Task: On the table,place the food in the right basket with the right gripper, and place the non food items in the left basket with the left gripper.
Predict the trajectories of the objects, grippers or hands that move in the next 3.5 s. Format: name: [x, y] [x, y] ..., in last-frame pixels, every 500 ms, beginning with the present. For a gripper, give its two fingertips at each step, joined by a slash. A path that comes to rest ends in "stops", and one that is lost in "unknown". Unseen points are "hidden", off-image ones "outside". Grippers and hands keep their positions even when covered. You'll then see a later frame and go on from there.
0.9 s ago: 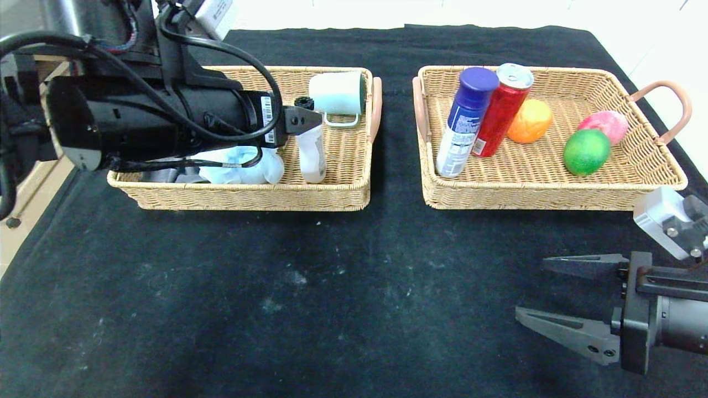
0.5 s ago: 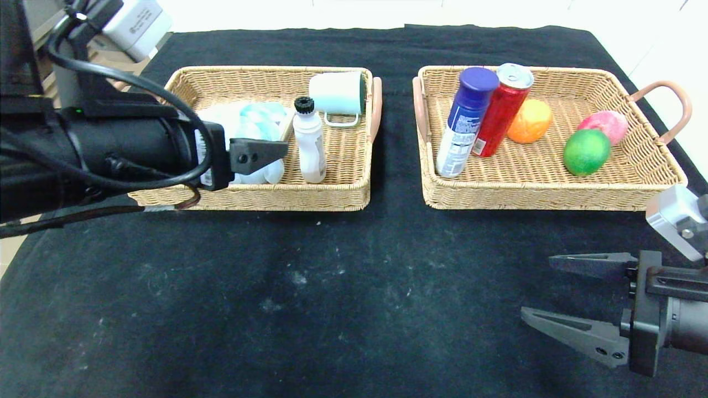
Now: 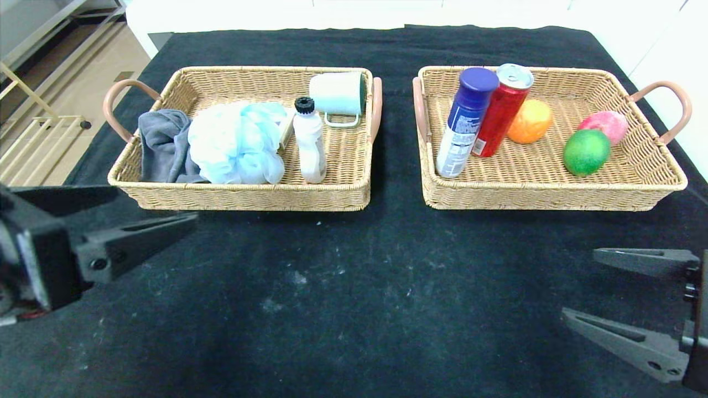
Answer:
robot's left gripper: [121, 191]/[195, 218] [14, 252]/[98, 283] outside outside outside outside outside outside
robot's right gripper: [569, 324]/[594, 262] [664, 366]/[698, 300] outside outside outside outside outside outside

